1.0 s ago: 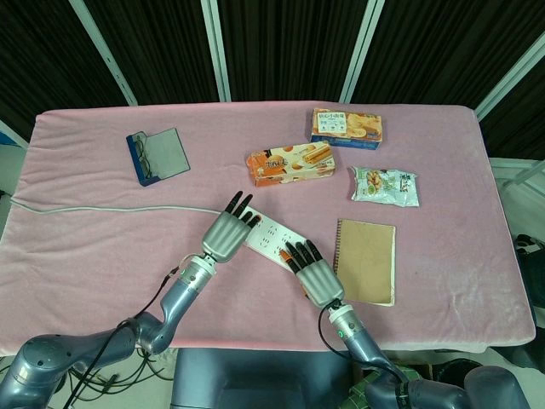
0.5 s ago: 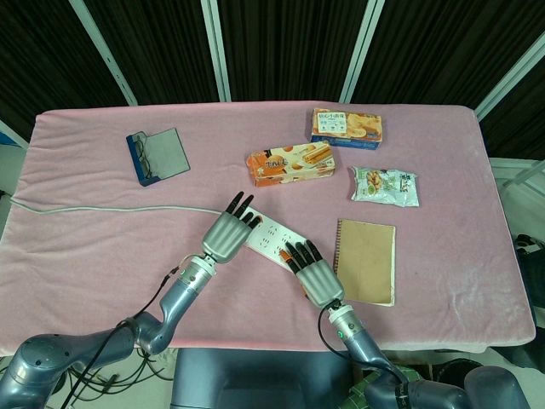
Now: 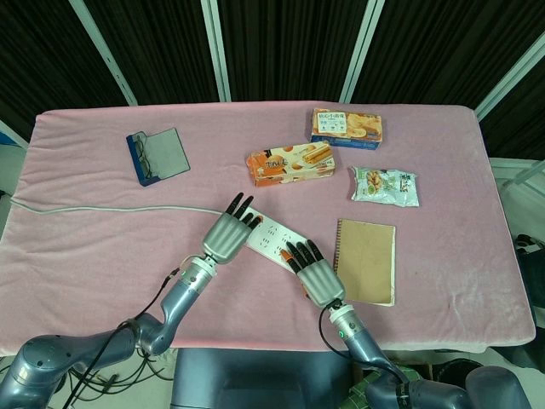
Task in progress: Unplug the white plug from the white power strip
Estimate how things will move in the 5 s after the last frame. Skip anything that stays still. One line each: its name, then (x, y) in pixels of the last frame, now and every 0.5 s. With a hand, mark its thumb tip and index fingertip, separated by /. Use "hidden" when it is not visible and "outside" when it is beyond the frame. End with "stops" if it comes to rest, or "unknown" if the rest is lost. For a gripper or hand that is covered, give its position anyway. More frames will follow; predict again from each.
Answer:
robot's right hand: (298, 256) (299, 255) (299, 255) (297, 258) (297, 258) (296, 259) (296, 259) (296, 260) (292, 266) stops

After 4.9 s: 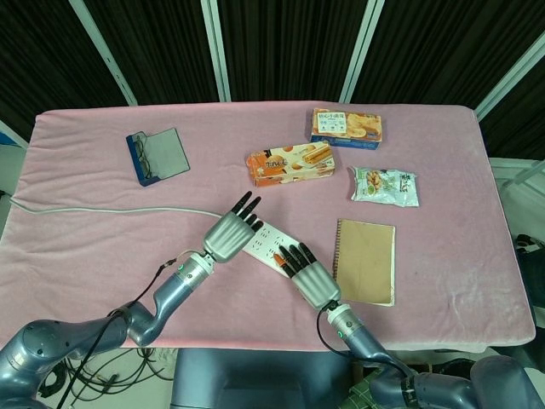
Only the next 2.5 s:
white plug: hidden (238, 231) (189, 248) (176, 263) (171, 244) (170, 245)
left robot hand: (241, 244)/(262, 223) (233, 241)/(253, 216) (183, 258)/(202, 235) (172, 278)/(188, 249) (168, 272)/(182, 216) (135, 271)/(141, 206)
right robot hand: (302, 289)/(274, 254) (301, 289)/(274, 253) (338, 241)/(323, 206) (397, 223)/(387, 187) (416, 226)/(410, 183) (493, 234)/(505, 187)

